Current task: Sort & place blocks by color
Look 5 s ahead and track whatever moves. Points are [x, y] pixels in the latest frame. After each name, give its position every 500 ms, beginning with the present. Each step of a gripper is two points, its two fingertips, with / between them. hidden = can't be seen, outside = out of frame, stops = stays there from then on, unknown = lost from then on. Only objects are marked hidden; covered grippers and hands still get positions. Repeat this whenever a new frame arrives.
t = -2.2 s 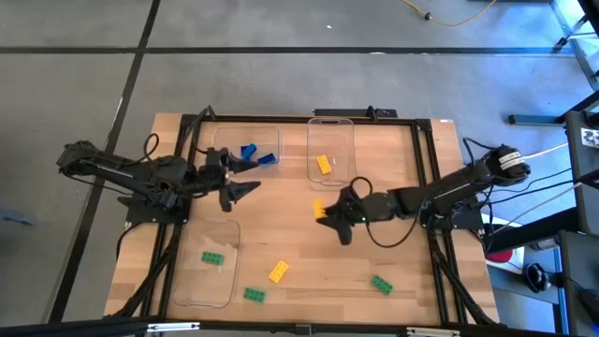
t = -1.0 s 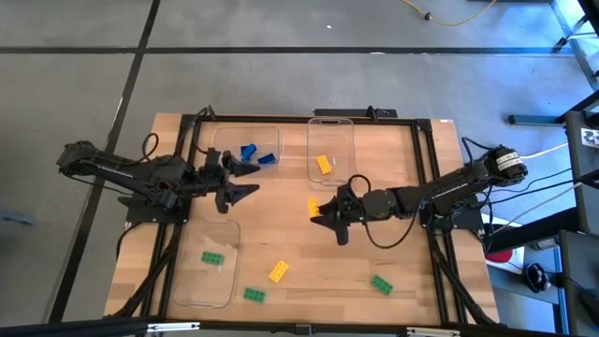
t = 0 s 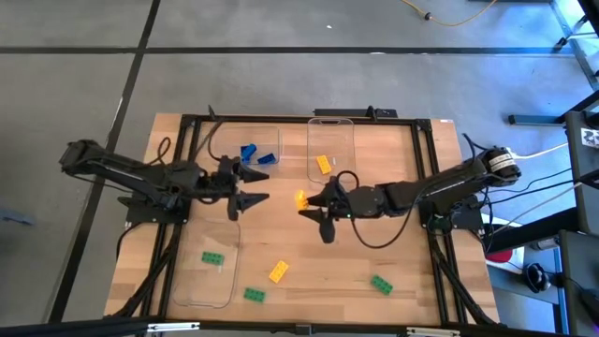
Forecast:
yellow block: [301, 200] [292, 199] [290, 198] [289, 197] [286, 196] [283, 195] [287, 193] [297, 192] [303, 190] [332, 178] [343, 165]
robot's left gripper: [270, 177]/[270, 195] [289, 185]/[289, 205] [294, 185]/[294, 204] [294, 192]/[294, 199] [282, 186]/[282, 193] [282, 186]/[282, 194] [292, 186]/[292, 194] [301, 184]/[300, 192] [297, 183]/[296, 196] [257, 164]/[257, 179] [251, 161]/[252, 176]
robot's right gripper: [300, 211]/[302, 203] [289, 210]/[290, 202] [288, 211]/[289, 202] [288, 211]/[289, 203] [291, 208]/[293, 192] [292, 212]/[293, 196] [291, 209]/[293, 192] [291, 208]/[292, 192] [295, 207]/[295, 200] [332, 186]/[334, 179] [338, 179]/[339, 172]

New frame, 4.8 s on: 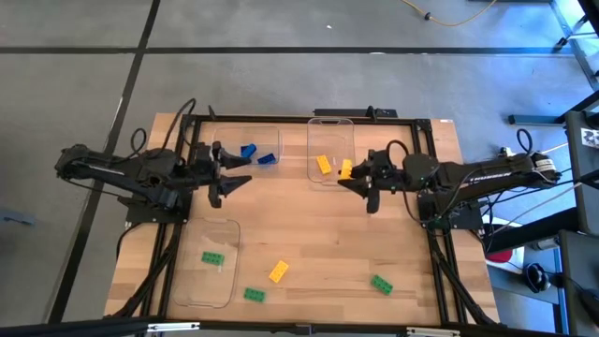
yellow block: [346, 170] [338, 156] [332, 144] hidden hidden hidden [331, 152] stops
robot's left gripper: [252, 161]/[252, 177] [251, 159]/[252, 175] [250, 156]/[252, 170] [249, 153]/[251, 167] [249, 153]/[251, 167] [250, 155]/[251, 170] [251, 158]/[251, 173] [251, 158]/[251, 173] [256, 162]/[257, 176] [272, 207]/[277, 222] [276, 260]/[289, 272]
robot's right gripper: [338, 181]/[339, 174] [333, 160]/[336, 155] [330, 158]/[335, 154] [331, 158]/[337, 154] [329, 159]/[340, 151] [324, 161]/[332, 150] [335, 191]/[334, 176] stops

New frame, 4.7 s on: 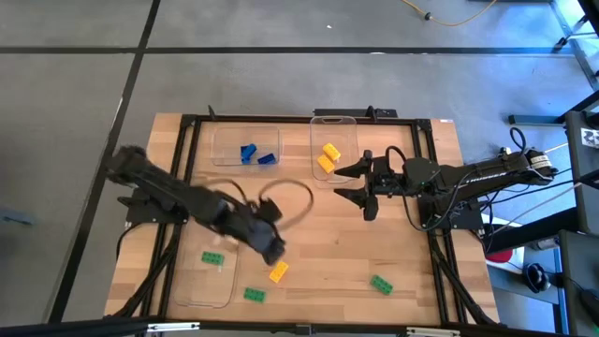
yellow block: [279, 271] hidden hidden hidden hidden hidden [281, 166] [280, 164] [292, 171] [305, 175] [305, 173]
robot's left gripper: [276, 229]/[285, 242] [275, 268]/[288, 279] [275, 262]/[287, 273] [276, 263]/[288, 273] [278, 265]/[284, 269] [278, 197]/[283, 204] [284, 158]/[283, 164] [282, 156]/[281, 162] [301, 171]/[299, 178] [310, 169]/[309, 175] [310, 169]/[309, 176]
robot's right gripper: [335, 190]/[335, 173] [334, 189]/[335, 172] [334, 189]/[335, 172] [334, 189]/[335, 172] [334, 189]/[335, 171] [334, 195]/[335, 177] [323, 196]/[324, 179] [320, 184]/[325, 168] [308, 187]/[311, 172] [300, 189]/[303, 171] [301, 189]/[302, 177]

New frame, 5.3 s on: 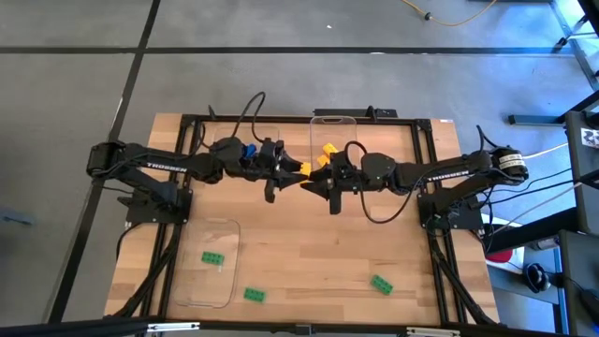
yellow block: [305, 173] [320, 172] [331, 152] [332, 145] [333, 139] hidden hidden [333, 162] stops
robot's left gripper: [310, 168]/[309, 175] [285, 149]/[285, 162] [256, 139]/[256, 154] [252, 134]/[252, 149] [250, 128]/[252, 142] [250, 128]/[252, 141] [251, 128]/[252, 142] [252, 137]/[251, 152] [253, 139]/[252, 154] [259, 151]/[258, 168] [259, 153]/[258, 170]
robot's right gripper: [301, 187]/[302, 180] [316, 183]/[318, 176] [327, 162]/[329, 156] [328, 150]/[331, 145] [335, 155]/[340, 152] [334, 161]/[340, 159] [330, 161]/[343, 155] [323, 165]/[331, 153] [324, 201]/[327, 183] [328, 200]/[326, 181] [341, 228]/[343, 211]

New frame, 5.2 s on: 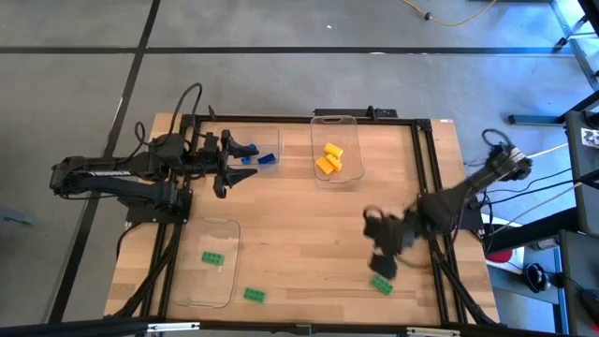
green block: [382, 285] hidden hidden hidden hidden [325, 230] [289, 185] [285, 173] [285, 176] [285, 176] [267, 174]
robot's left gripper: [259, 153]/[258, 170] [258, 151]/[258, 167] [258, 151]/[257, 167] [258, 150]/[257, 166] [258, 148]/[257, 164] [258, 148]/[257, 165] [262, 153]/[262, 168] [279, 162]/[278, 176] [292, 167]/[291, 181] [292, 169]/[291, 176] [278, 162]/[278, 169]
robot's right gripper: [366, 262]/[371, 244] [380, 292]/[391, 276] [378, 295]/[388, 278] [385, 288]/[389, 279] [393, 273]/[395, 265] [320, 239]/[323, 234] [282, 185]/[284, 177] [282, 182]/[283, 173] [282, 184]/[282, 176] [282, 184]/[283, 176] [295, 188]/[297, 170]

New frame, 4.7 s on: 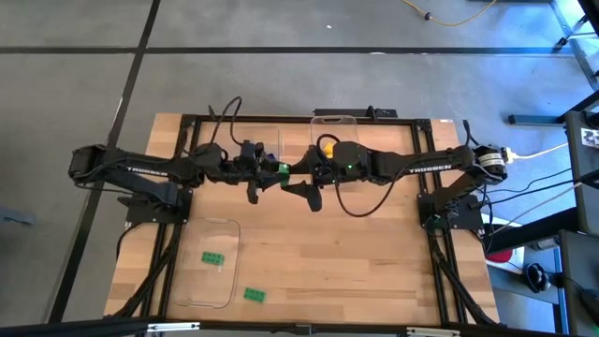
green block: [285, 175] [256, 173] [239, 167] [241, 166] [236, 198] [221, 248] hidden hidden hidden [208, 279] [207, 279]
robot's left gripper: [291, 168]/[290, 175] [263, 167]/[263, 173] [246, 159]/[245, 166] [248, 158]/[248, 166] [251, 183]/[250, 190] [219, 261]/[218, 269] [215, 268]/[214, 277] [215, 275]/[213, 285] [215, 275]/[212, 287] [231, 250]/[228, 262] [252, 254]/[248, 270]
robot's right gripper: [282, 187]/[283, 173] [309, 191]/[312, 173] [327, 186]/[330, 171] [333, 172]/[335, 155] stops

